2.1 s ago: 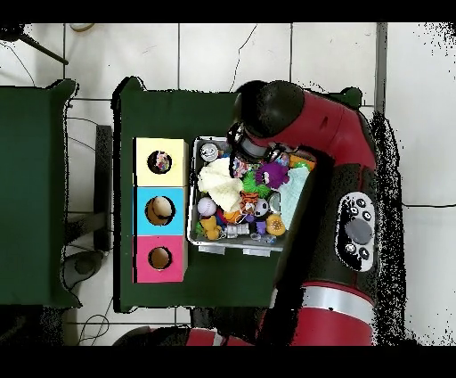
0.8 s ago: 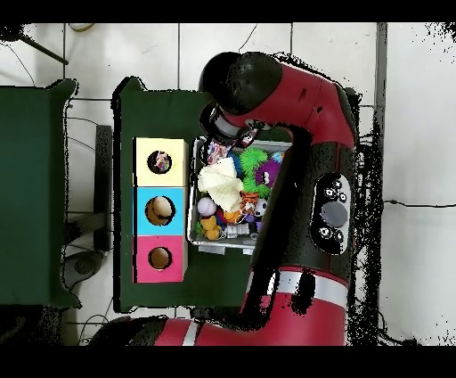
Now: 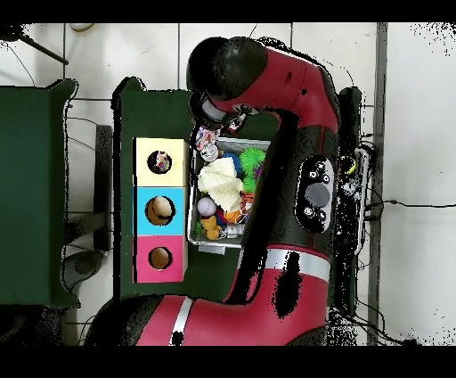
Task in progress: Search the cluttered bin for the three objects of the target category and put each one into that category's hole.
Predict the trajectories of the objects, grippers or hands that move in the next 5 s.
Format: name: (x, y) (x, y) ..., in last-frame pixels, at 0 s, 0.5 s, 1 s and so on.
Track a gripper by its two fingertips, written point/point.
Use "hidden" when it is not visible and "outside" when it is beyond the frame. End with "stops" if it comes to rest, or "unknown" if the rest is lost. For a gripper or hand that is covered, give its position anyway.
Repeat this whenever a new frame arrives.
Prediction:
multicolored patterned beanbag: (207, 138) (197, 136) (184, 135) (175, 132) (173, 130) (174, 126) (178, 125) (180, 128) (180, 137) (176, 147) (160, 145)
gripper: (217, 125)/(217, 125) (208, 125)/(208, 125) (197, 125)/(197, 125) (187, 120)/(187, 120) (183, 121)/(183, 121) (186, 112)/(186, 112) (190, 112)/(190, 112) (191, 116)/(191, 116) (191, 125)/(191, 125) (189, 137)/(189, 137) (174, 137)/(174, 137)

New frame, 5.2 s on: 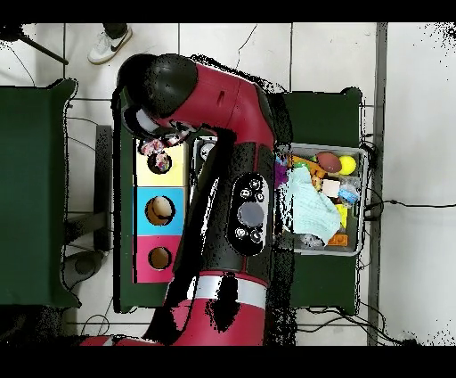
multicolored patterned beanbag: (152, 145) (155, 145) (161, 143) (165, 143) (165, 143) (161, 140) (158, 139) (164, 138) (172, 143) (175, 156) (175, 160)
gripper: (167, 134)/(167, 134) (170, 134)/(170, 134) (176, 132)/(176, 132) (181, 133)/(181, 133) (181, 132)/(181, 132) (176, 128)/(176, 128) (171, 129)/(171, 129) (180, 127)/(180, 127) (188, 137)/(188, 137) (191, 148)/(191, 148) (192, 153)/(192, 153)

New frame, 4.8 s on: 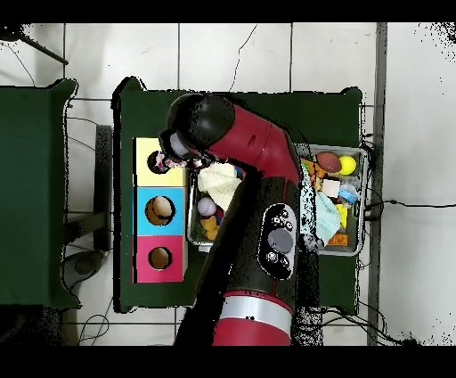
multicolored patterned beanbag: (176, 160) (172, 160) (165, 161) (162, 162) hidden hidden hidden hidden hidden hidden hidden
gripper: (192, 152)/(192, 152) (187, 152)/(187, 152) (174, 153)/(174, 153) (175, 153)/(175, 153) (178, 161)/(178, 161) (170, 162)/(170, 162) (167, 164)/(167, 164) (171, 161)/(171, 161) (179, 160)/(179, 160) (180, 160)/(180, 160) (179, 154)/(179, 154)

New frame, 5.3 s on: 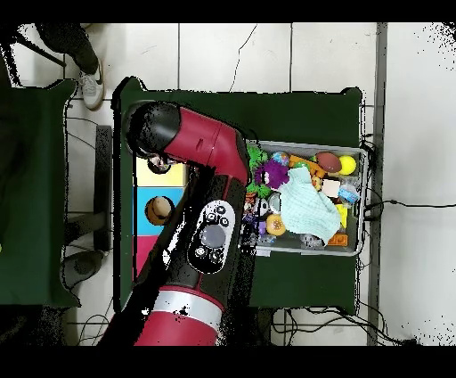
multicolored patterned beanbag: (160, 155) (157, 146) (156, 144) (155, 148) hidden hidden hidden hidden hidden hidden hidden
orange bowl: hidden (1, 154) (1, 154) (1, 154) (1, 154) (1, 154) (1, 154) hidden (7, 191) stops
gripper: (176, 146)/(176, 146) (170, 137)/(170, 137) (168, 135)/(168, 135) (164, 145)/(164, 145) (161, 150)/(161, 150) (175, 163)/(175, 163) (193, 166)/(193, 166) (202, 168)/(202, 168) (198, 170)/(198, 170) (195, 168)/(195, 168) (194, 162)/(194, 162)

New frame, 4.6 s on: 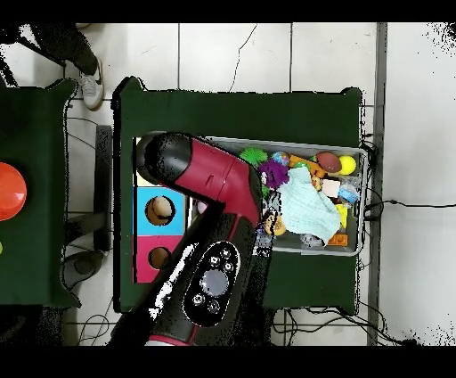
gripper: (195, 167)/(195, 167) (194, 160)/(194, 160) (198, 156)/(198, 156) (190, 156)/(190, 156) (182, 150)/(182, 150) (181, 148)/(181, 148) (180, 147)/(180, 147) (180, 147)/(180, 147) (179, 148)/(179, 148) (174, 149)/(174, 149) (173, 149)/(173, 149)

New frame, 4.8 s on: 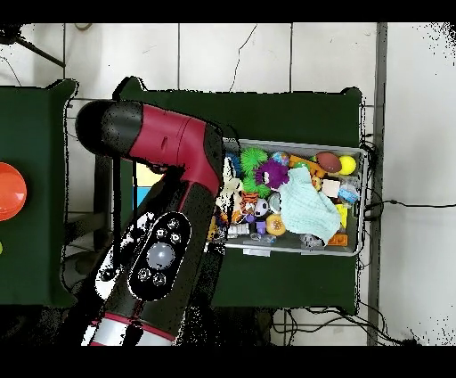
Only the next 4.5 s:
gripper: (173, 149)/(173, 149) (174, 149)/(174, 149) (177, 148)/(177, 148) (183, 147)/(183, 147) (184, 146)/(184, 146) (184, 146)/(184, 146) (185, 146)/(185, 146) (190, 146)/(190, 146) (201, 146)/(201, 146) (203, 145)/(203, 145)

